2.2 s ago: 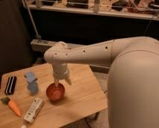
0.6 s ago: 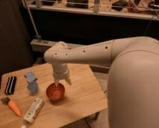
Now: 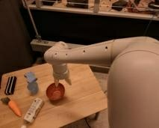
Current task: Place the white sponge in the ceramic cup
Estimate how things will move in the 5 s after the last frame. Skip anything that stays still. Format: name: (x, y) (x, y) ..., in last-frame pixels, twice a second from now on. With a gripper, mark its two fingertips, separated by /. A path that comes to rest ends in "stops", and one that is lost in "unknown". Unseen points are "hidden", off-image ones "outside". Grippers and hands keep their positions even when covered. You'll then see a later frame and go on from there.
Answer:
robot's right gripper: (55, 84)/(71, 82) (55, 84)/(71, 82) (55, 84)/(71, 82) (53, 81)/(68, 78) (52, 78)/(66, 74) (45, 72)/(58, 68) (36, 70)/(48, 63) (28, 71)/(40, 64) (23, 75)/(35, 68) (22, 78)/(34, 70) (23, 78)/(34, 70)

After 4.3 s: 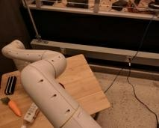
pale blue sponge: hidden hidden hidden hidden hidden (31, 77) (31, 77) (31, 77) (31, 77) (31, 77) (28, 72)
robot's right gripper: (22, 77)/(34, 70) (23, 78)/(34, 70) (22, 77)/(33, 70) (22, 77)/(32, 69) (23, 77)/(33, 69) (23, 77)/(33, 69) (24, 78)/(34, 70) (23, 78)/(33, 70) (23, 79)/(33, 72) (28, 76)/(30, 74) (26, 66)/(26, 66)

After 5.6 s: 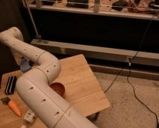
pale blue sponge: (25, 65) (26, 65) (29, 72) (30, 77) (31, 80) (31, 83) (33, 84) stops
robot's right gripper: (24, 60)/(25, 60) (25, 62)/(26, 61) (28, 67)/(29, 66) (29, 70)/(30, 70) (28, 73)/(29, 73) (27, 75)/(27, 74) (28, 77)/(29, 76) (28, 77)/(29, 76) (28, 77)/(29, 77) (29, 78)/(30, 77) (30, 79)/(31, 78)

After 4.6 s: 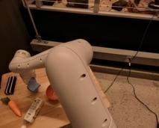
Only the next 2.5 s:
robot's right gripper: (30, 78)/(31, 77) (30, 79)/(31, 78) (30, 79)/(31, 78) (26, 84)/(35, 76) (23, 85)/(37, 73) (23, 85)/(37, 73)

